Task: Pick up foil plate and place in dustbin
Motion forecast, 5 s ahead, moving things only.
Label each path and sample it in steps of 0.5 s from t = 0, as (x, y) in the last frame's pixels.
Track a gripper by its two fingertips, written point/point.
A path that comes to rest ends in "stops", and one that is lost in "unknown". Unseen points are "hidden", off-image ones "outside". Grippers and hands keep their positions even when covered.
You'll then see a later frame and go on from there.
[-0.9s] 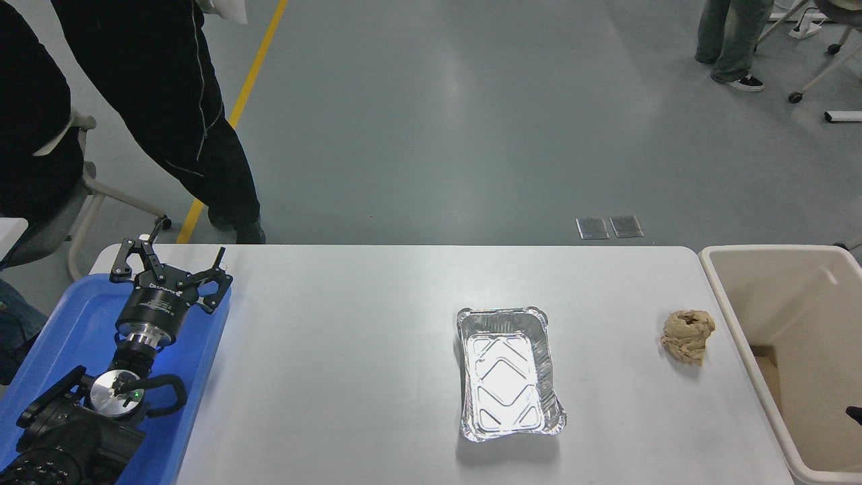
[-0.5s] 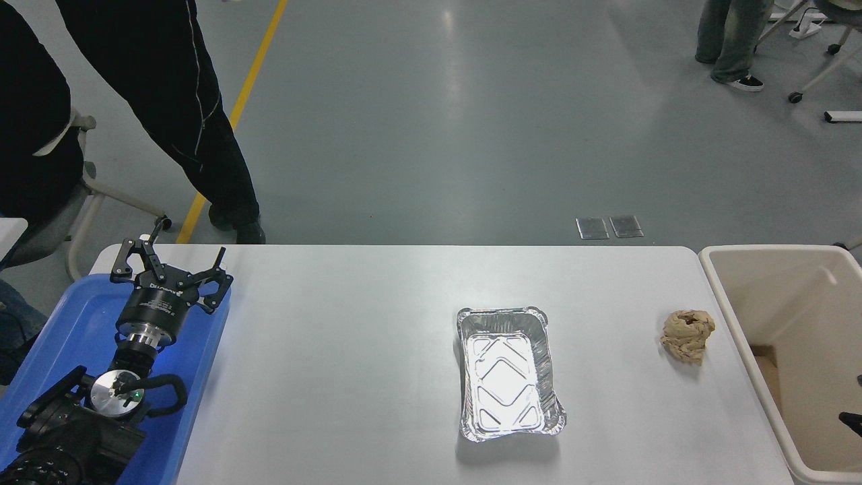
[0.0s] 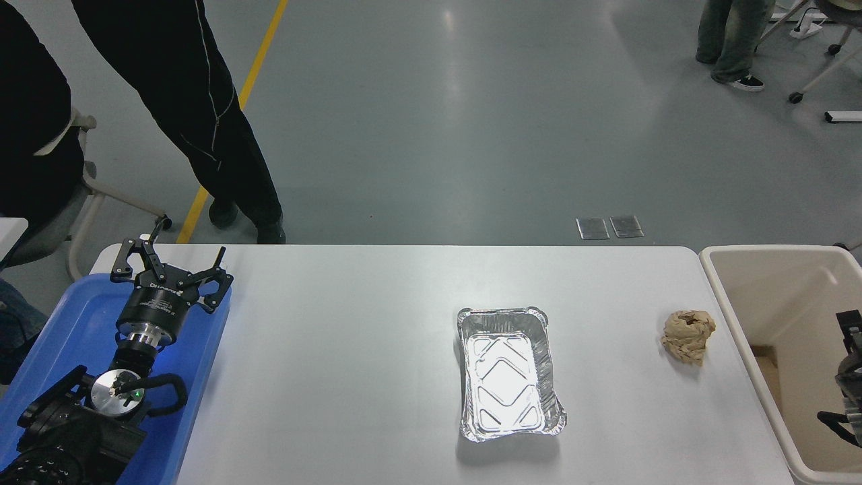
robot's right gripper: (858, 327)/outside (827, 326)/(847, 378) (764, 278)/(798, 322) (679, 241)/(732, 269) (631, 252)/(703, 266) (624, 254)/(703, 263) (606, 277)/(674, 289) (542, 338)/(599, 345) (520, 371)/(570, 380) (539, 380)/(539, 380) (538, 374)/(538, 374)

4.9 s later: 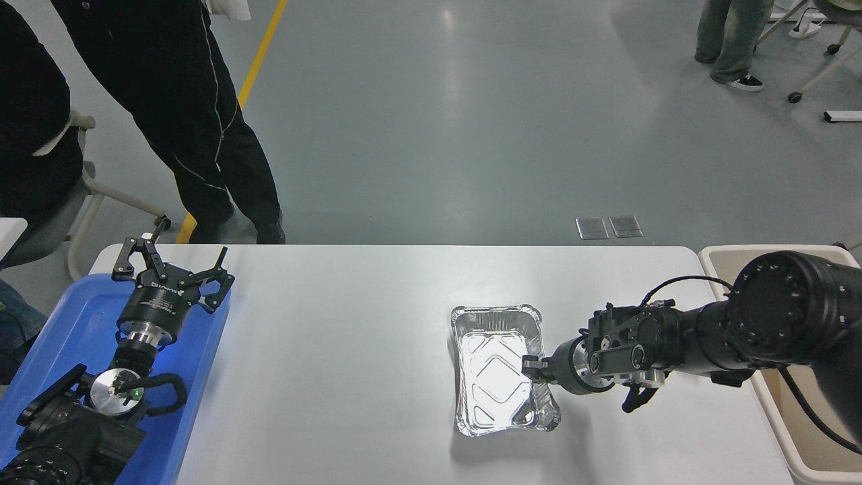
aluminium foil tray: (501, 370) (505, 348) (558, 264) (566, 205) (622, 176) (726, 182) (810, 225) (844, 320) (835, 359) (797, 378) (765, 391)
robot's right gripper: (539, 376)/(539, 376) (546, 354)/(546, 354) (601, 277)/(601, 277) (617, 210)/(617, 210) (669, 197)/(669, 197) (775, 210)/(775, 210) outside outside outside outside (782, 270)/(819, 315)

